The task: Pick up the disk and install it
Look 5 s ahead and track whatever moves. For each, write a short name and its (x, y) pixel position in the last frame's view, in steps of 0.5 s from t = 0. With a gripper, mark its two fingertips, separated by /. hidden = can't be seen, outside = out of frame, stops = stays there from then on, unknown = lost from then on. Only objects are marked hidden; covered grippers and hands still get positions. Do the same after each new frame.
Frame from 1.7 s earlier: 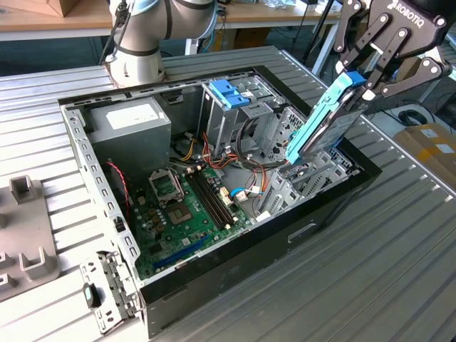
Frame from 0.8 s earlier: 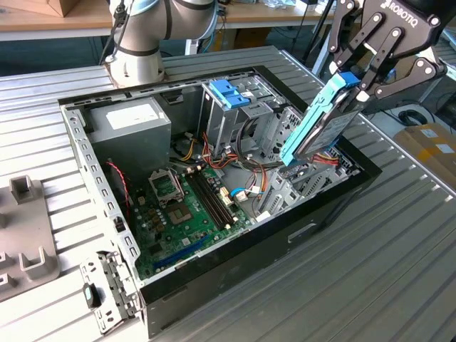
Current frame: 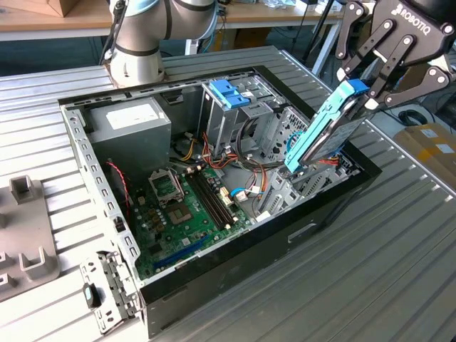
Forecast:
hard disk in blue caddy: (327, 128) (327, 132) (326, 135) (326, 138) (325, 141) (324, 146) (323, 148) (322, 149) (323, 148) stops
gripper: (338, 100)/(353, 115) (339, 103)/(354, 118) (340, 107)/(354, 123) (337, 111)/(351, 127) (337, 115)/(351, 131) (336, 120)/(350, 135) (333, 126)/(346, 141) (334, 126)/(347, 141) (333, 125)/(347, 140) (336, 121)/(350, 136) (337, 122)/(351, 137)

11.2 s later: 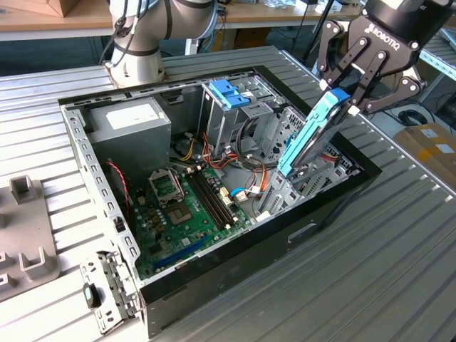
hard disk in blue caddy: (313, 133) (311, 130) (308, 127) (305, 124) (303, 123) (301, 123) (300, 124) (300, 125) (303, 122) (309, 120) (318, 128)
gripper: (321, 106)/(335, 119) (316, 102)/(330, 114) (311, 98)/(325, 110) (309, 96)/(323, 108) (308, 96)/(322, 108) (307, 97)/(321, 109) (305, 98)/(319, 111) (306, 98)/(320, 111) (310, 92)/(325, 104) (315, 90)/(330, 103) (324, 99)/(340, 113)

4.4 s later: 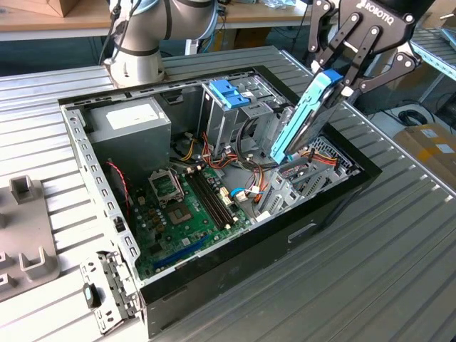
hard disk in blue caddy: (307, 118) (316, 127) (325, 134) (330, 140) (332, 146) (330, 150) (329, 153) (327, 154) (328, 151) (328, 150) (326, 147)
gripper: (313, 90)/(329, 103) (321, 96)/(337, 109) (333, 107)/(349, 120) (343, 117)/(360, 131) (343, 121)/(359, 136) (342, 125)/(359, 140) (340, 130)/(356, 144) (338, 130)/(354, 144) (338, 127)/(354, 141) (339, 126)/(355, 139) (336, 124)/(352, 136)

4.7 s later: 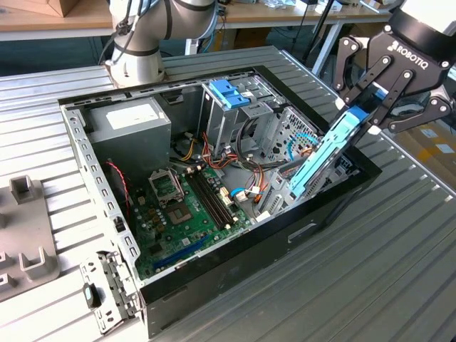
hard disk in blue caddy: (328, 149) (325, 146) (321, 142) (317, 138) (313, 134) (309, 129) (308, 126) stops
gripper: (338, 125)/(354, 138) (334, 122)/(351, 135) (329, 118)/(346, 130) (324, 114)/(341, 126) (319, 109)/(335, 120) (313, 104)/(330, 115) (314, 102)/(330, 112) stops

